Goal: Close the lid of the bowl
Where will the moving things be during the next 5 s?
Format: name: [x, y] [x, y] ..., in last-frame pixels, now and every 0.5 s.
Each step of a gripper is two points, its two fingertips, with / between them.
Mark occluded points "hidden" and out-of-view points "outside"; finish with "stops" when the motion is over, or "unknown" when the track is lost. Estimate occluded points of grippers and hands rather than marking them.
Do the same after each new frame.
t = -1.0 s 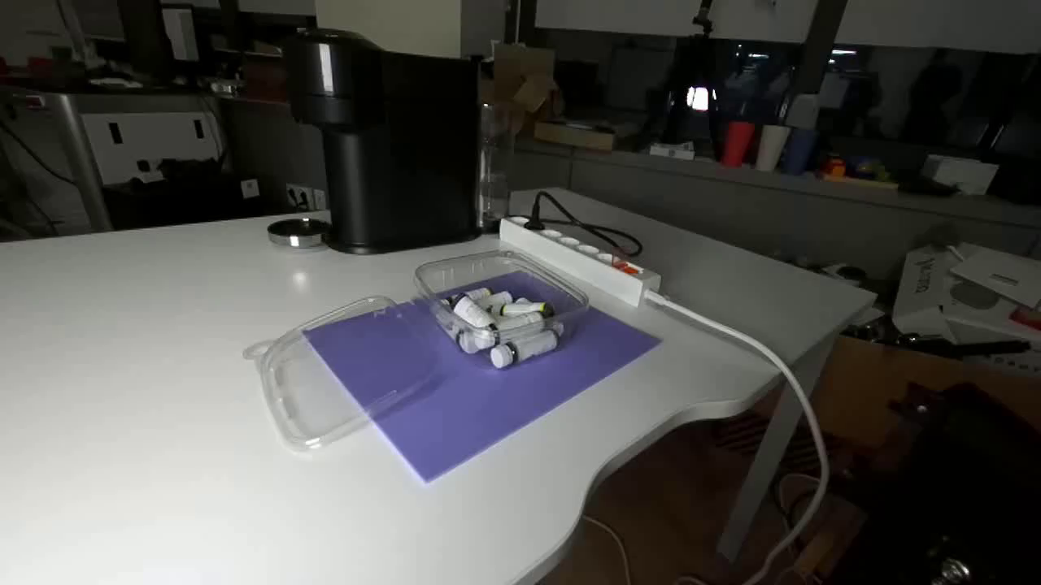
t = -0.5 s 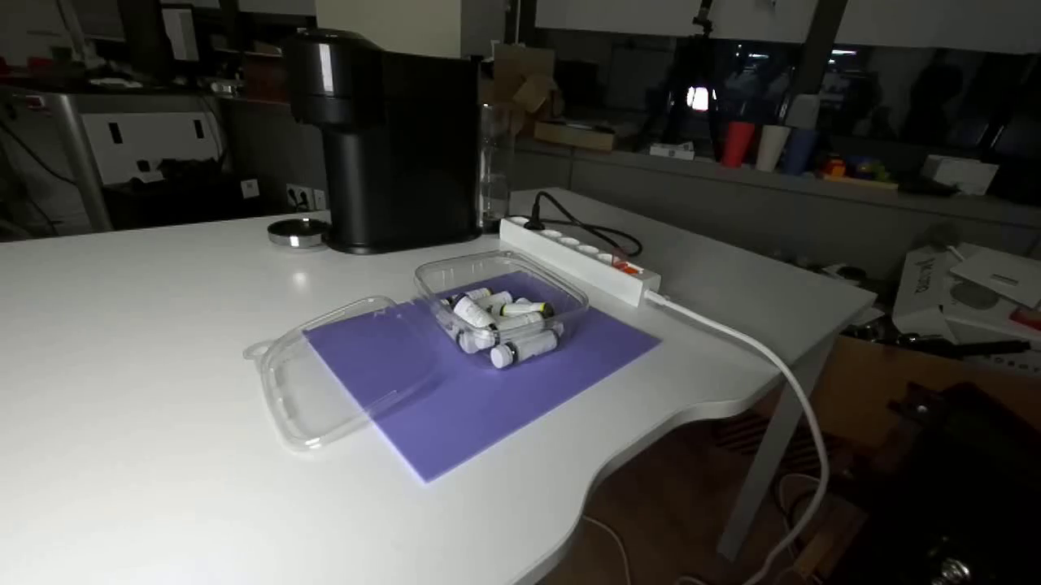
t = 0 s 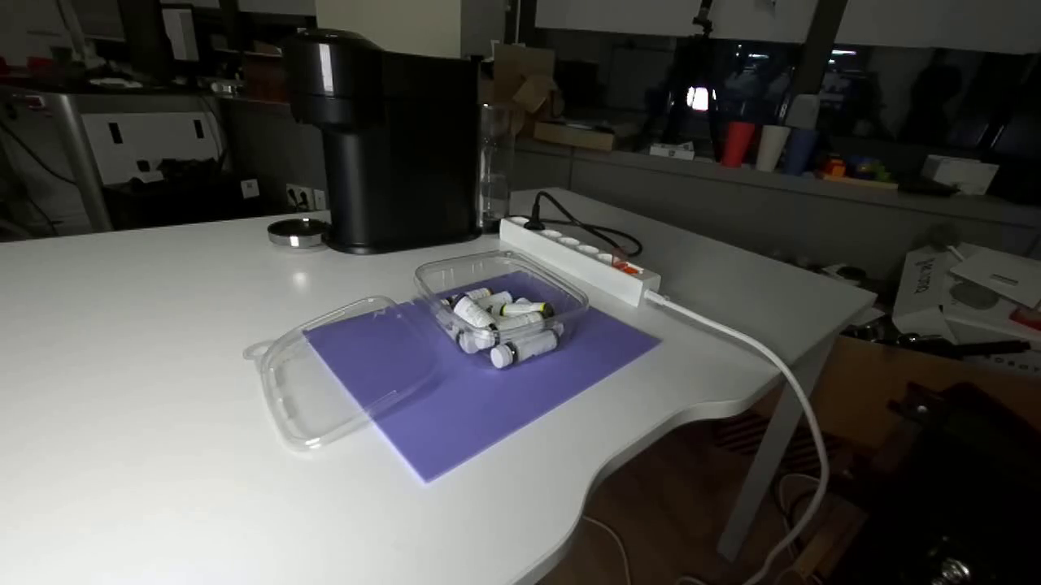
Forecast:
gripper: outside outside [615, 104]/[564, 117] [588, 112]/[549, 140] [518, 119]/[515, 180] [449, 155]/[452, 231] [451, 192]/[459, 269] [434, 212]/[459, 294] [439, 276]/[473, 355] [434, 289]/[472, 365] [397, 300]/[446, 378]

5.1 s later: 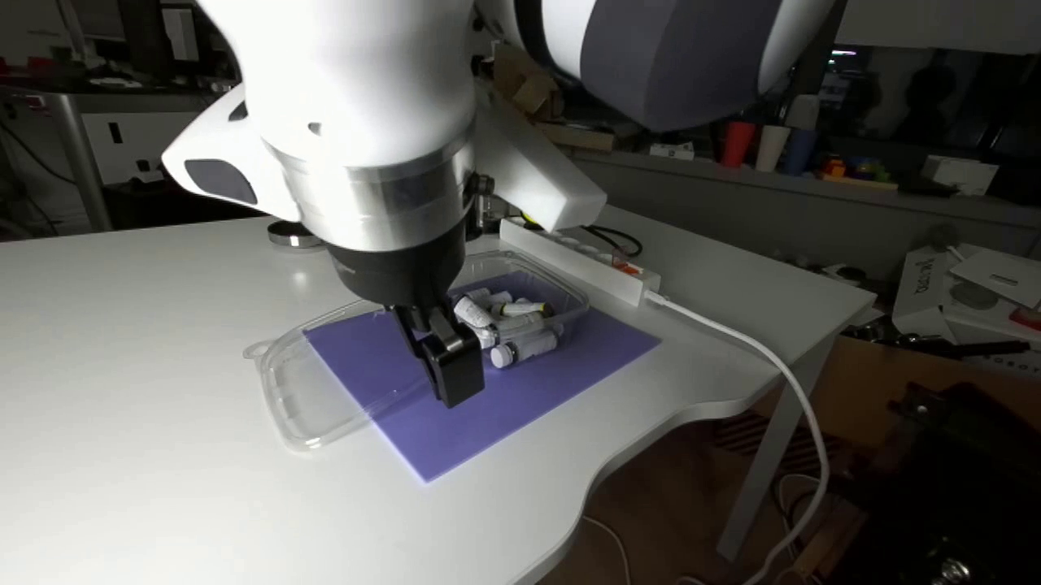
clear plastic lid: [346, 370] [346, 370] [346, 370] [344, 366] [340, 353] [335, 326] [332, 302] [339, 280] [368, 246] [424, 244] [489, 271]
gripper: [395, 308]/[445, 387] [389, 350]/[440, 425] [363, 353]/[415, 427] [322, 335]/[372, 413] [325, 319]/[370, 398] [326, 282]/[365, 362] [326, 261]/[361, 342] [341, 228]/[369, 312] [343, 169]/[362, 260] [417, 137]/[423, 226] [504, 142]/[497, 225]

